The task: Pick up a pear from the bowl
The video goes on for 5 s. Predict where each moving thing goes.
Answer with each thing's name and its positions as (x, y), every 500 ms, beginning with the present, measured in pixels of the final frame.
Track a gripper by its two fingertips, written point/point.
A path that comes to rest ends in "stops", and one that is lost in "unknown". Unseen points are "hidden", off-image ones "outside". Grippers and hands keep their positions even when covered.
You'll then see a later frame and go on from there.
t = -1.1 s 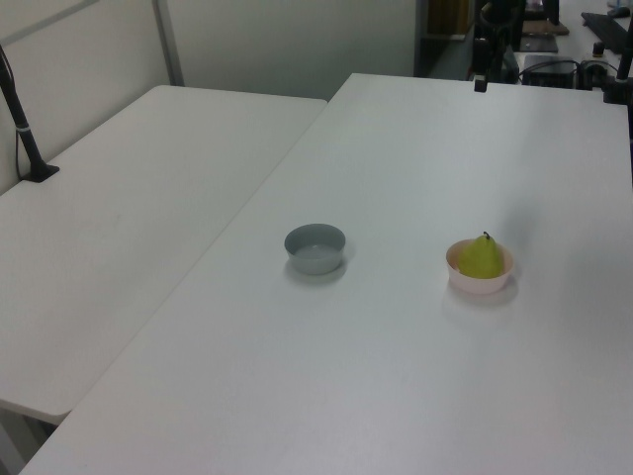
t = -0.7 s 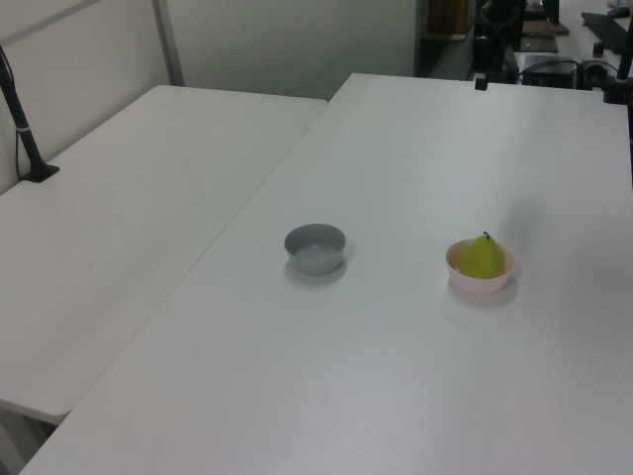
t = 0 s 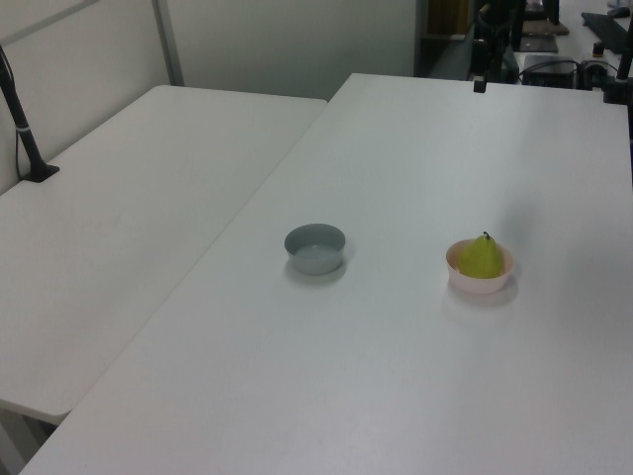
green pear: (481, 259) (481, 259) (481, 259) (481, 259) (481, 259) (481, 259) (481, 259) (481, 254) (483, 211) (485, 168) (481, 129)
gripper: (495, 74)/(480, 92) (492, 77)/(478, 95) (472, 107)/(468, 129) (466, 130)/(472, 156) (467, 162)/(479, 188) (471, 222)/(488, 250) (474, 244)/(493, 269) (473, 248)/(490, 269) (479, 193)/(498, 212) (483, 159)/(500, 177) (478, 120)/(486, 135)

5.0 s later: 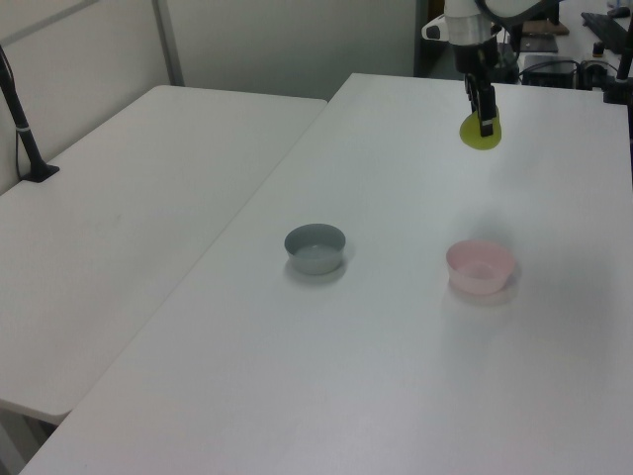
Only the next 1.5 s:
green pear: (481, 129) (467, 156) (460, 184) (459, 192)
gripper: (479, 120)/(486, 135) (465, 147)/(471, 161) (458, 178)/(463, 193) (455, 175)/(461, 195)

